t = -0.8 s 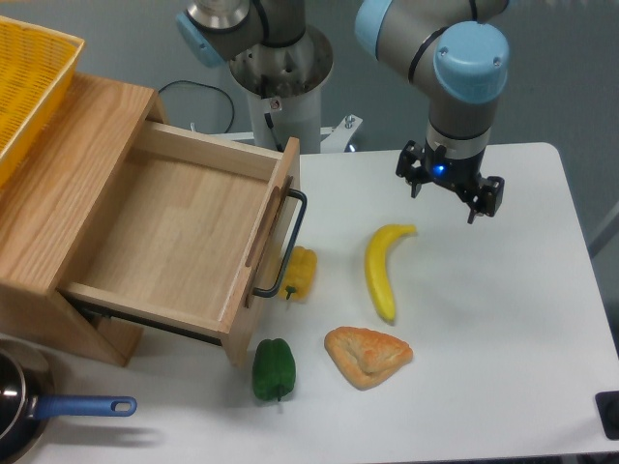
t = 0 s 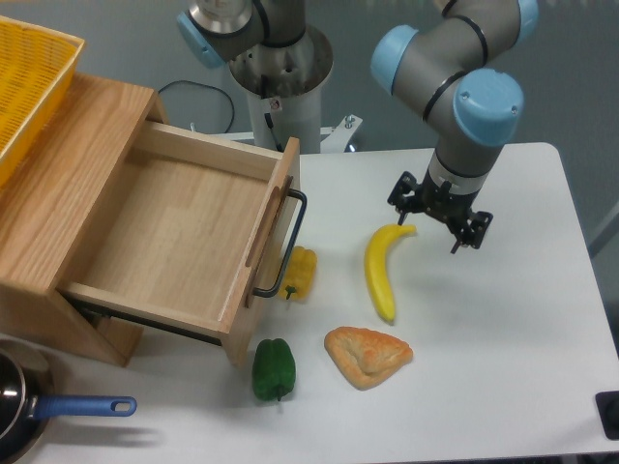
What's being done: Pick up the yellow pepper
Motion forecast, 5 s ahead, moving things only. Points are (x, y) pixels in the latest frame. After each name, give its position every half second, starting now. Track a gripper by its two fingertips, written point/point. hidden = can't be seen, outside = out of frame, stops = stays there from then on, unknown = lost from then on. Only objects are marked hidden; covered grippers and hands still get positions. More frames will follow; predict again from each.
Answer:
gripper: (456, 247)/(406, 221) (419, 275)/(373, 247) (402, 287)/(361, 259) (379, 291)/(342, 262) (347, 276)/(313, 247) (321, 275)/(289, 245) (321, 275)/(289, 245) (317, 275)/(286, 246) (309, 280)/(278, 251) stops

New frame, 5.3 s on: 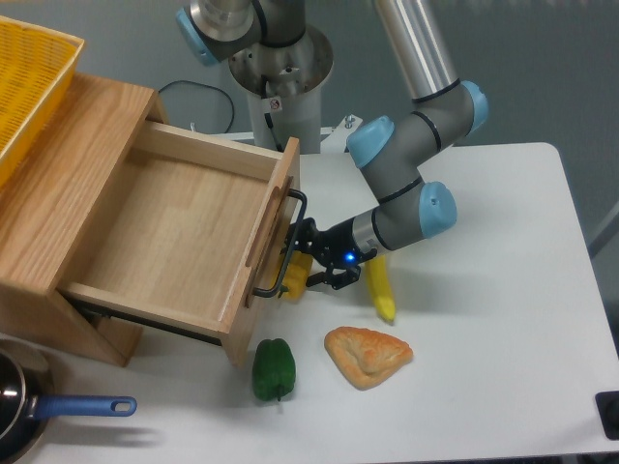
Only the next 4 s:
yellow bell pepper: (294, 275) (290, 273) (291, 273) (322, 279) (353, 286) (384, 293) (405, 293) (442, 283) (471, 275)
gripper: (308, 281)/(278, 252) (301, 278)/(278, 257) (302, 279)/(279, 257) (326, 282)/(302, 261) (369, 288)/(343, 268) (404, 296)/(375, 276) (421, 302)/(388, 280) (468, 284)/(431, 266) (502, 279)/(464, 260)

